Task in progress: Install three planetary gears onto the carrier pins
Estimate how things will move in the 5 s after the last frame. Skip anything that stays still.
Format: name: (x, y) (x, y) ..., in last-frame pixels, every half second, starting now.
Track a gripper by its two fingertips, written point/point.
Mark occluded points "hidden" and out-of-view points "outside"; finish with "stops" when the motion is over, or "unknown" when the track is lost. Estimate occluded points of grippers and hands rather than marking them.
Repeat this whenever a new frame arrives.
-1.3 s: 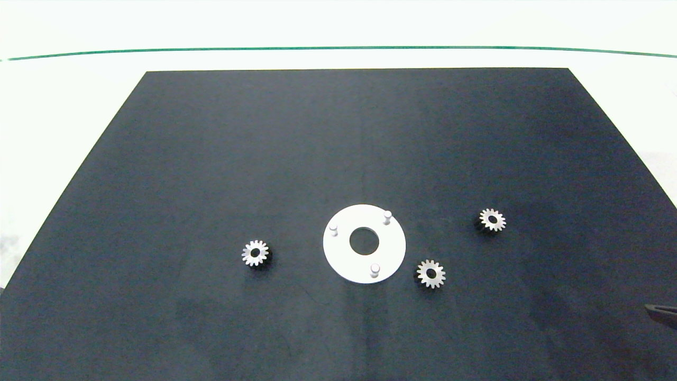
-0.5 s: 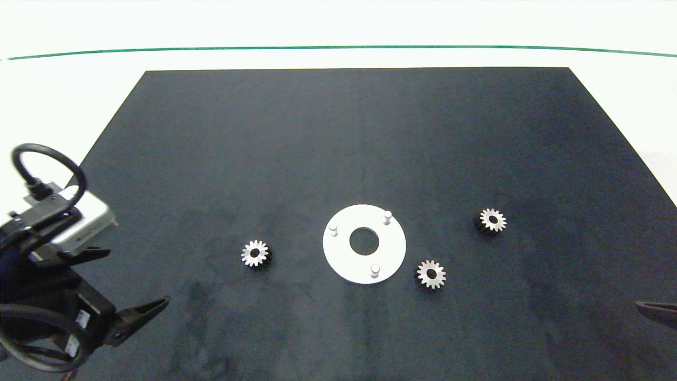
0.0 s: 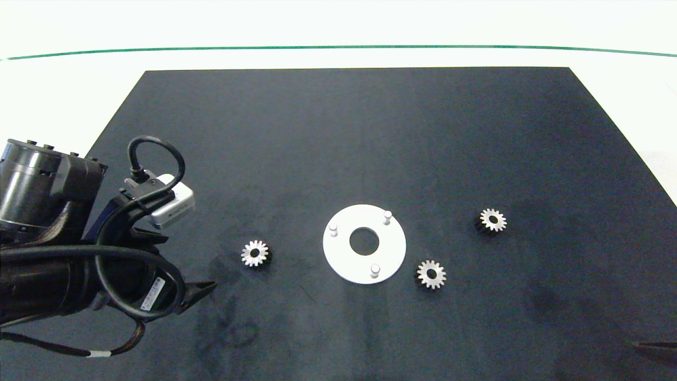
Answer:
small silver gear: (255, 254) (255, 254) (255, 254) (255, 254) (255, 254) (255, 254) (255, 254) (254, 254) (253, 254) (252, 253) (284, 254)
robot's left gripper: (167, 242)/(214, 286) (199, 241)/(243, 283) (221, 242)/(265, 280) (227, 242)/(270, 279) (237, 242)/(275, 273) (240, 248)/(272, 274) (245, 247)/(270, 268) (248, 250)/(266, 265) (251, 253)/(263, 263) (250, 256)/(260, 264) (276, 255)/(287, 265)
robot's right gripper: (645, 343)/outside (652, 350)/outside (654, 338)/outside (654, 340)/outside (657, 339)/outside (661, 339)/outside (662, 339)/outside (662, 338)/outside (665, 331)/outside outside outside

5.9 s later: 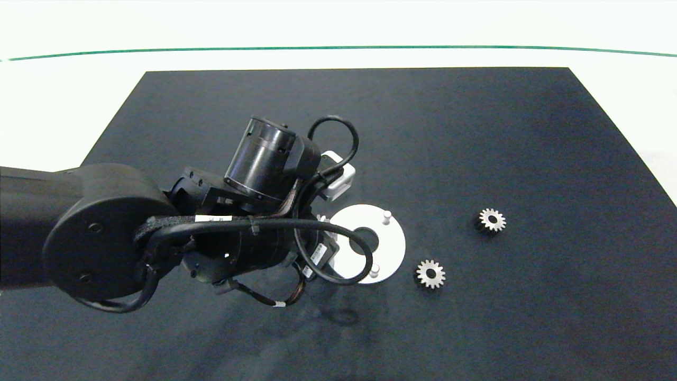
small silver gear: (319, 228) (325, 224) (330, 220) (334, 223) (337, 225) (338, 225) (337, 226) stops
robot's left gripper: (317, 226)/(327, 236) (319, 217)/(329, 227) (328, 221)/(338, 230) (332, 224)/(342, 233) (334, 222)/(343, 232) (335, 221)/(345, 230) (333, 219)/(342, 228) (316, 204)/(357, 244) (315, 204)/(357, 244) (265, 198)/(316, 237) (110, 223)/(183, 256)
robot's right gripper: outside outside outside outside outside outside outside outside outside outside (601, 325)/(639, 261)

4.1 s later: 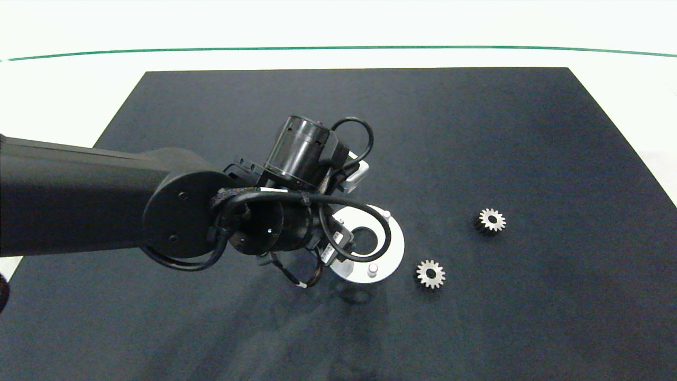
robot's left gripper: (313, 206)/(355, 246) (227, 196)/(282, 234) (70, 238)/(149, 270) outside/(69, 296) outside/(35, 302) outside/(24, 315) outside/(17, 317) outside/(12, 319) outside/(15, 326) outside/(13, 326) outside/(10, 327)
robot's right gripper: outside outside (563, 331)/(598, 266) (486, 311)/(526, 258) (443, 306)/(482, 258) (421, 300)/(460, 256) (413, 290)/(445, 255) (412, 286)/(438, 258) (416, 283)/(435, 262) (419, 281)/(433, 266) (423, 278)/(431, 270)

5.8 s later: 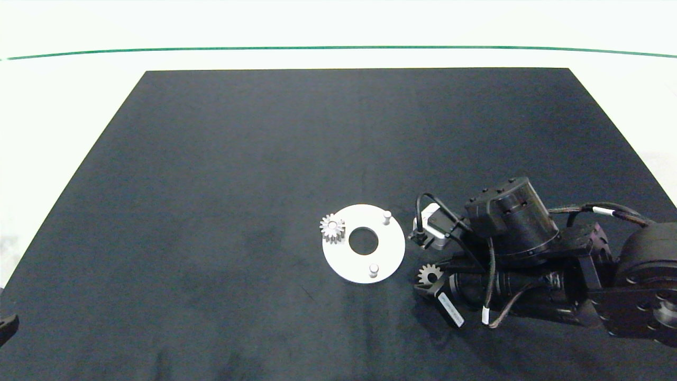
small silver gear: (431, 277) (434, 269) (415, 264) (396, 265) (385, 269) (382, 270) (379, 269) stops
robot's left gripper: outside/(8, 328) outside/(8, 328) outside/(6, 327) outside/(2, 326) outside outside outside outside outside stops
robot's right gripper: (428, 275)/(429, 274) (431, 262)/(431, 261) (411, 261)/(411, 260) (394, 259)/(394, 259) (385, 264)/(385, 264) (382, 266)/(382, 265) (378, 265)/(378, 264) (374, 261)/(375, 260) (375, 262)/(375, 262) (354, 288)/(395, 239) (353, 286)/(393, 237)

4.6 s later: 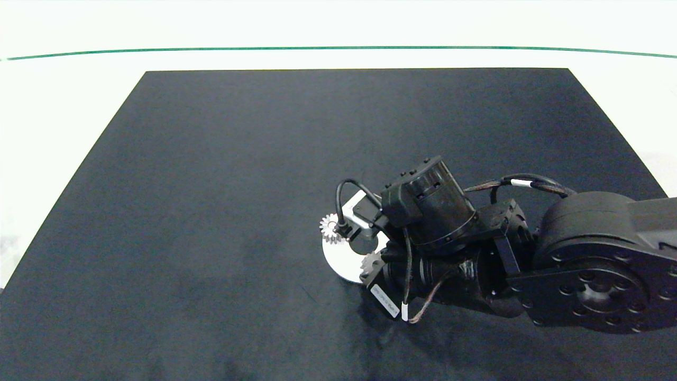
robot's right gripper: (354, 287)/(394, 238) (354, 284)/(396, 236) (474, 243)/(526, 201) (548, 257)/(606, 230) (529, 235)/(586, 214) (492, 229)/(542, 208) (479, 223)/(522, 205) (479, 224)/(513, 210) (479, 223)/(506, 212) (477, 223)/(496, 216) (479, 220)/(492, 215)

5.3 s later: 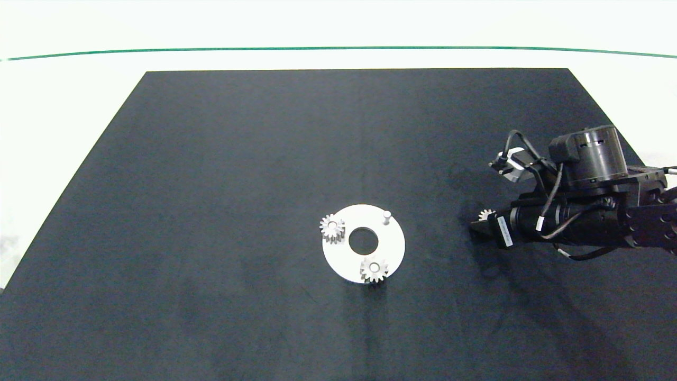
small silver gear: (490, 221) (491, 222) (466, 211) (439, 200) (411, 202) (398, 206) (392, 209) (388, 212) (388, 215) stops
robot's right gripper: (483, 221)/(491, 218) (485, 221)/(488, 220) (472, 220)/(475, 219) (435, 196)/(438, 194) (406, 202)/(408, 199) (392, 208)/(395, 206) (387, 206)/(390, 204) (385, 209)/(388, 207) (366, 226)/(406, 193) (372, 220)/(414, 187) (521, 177)/(588, 141)

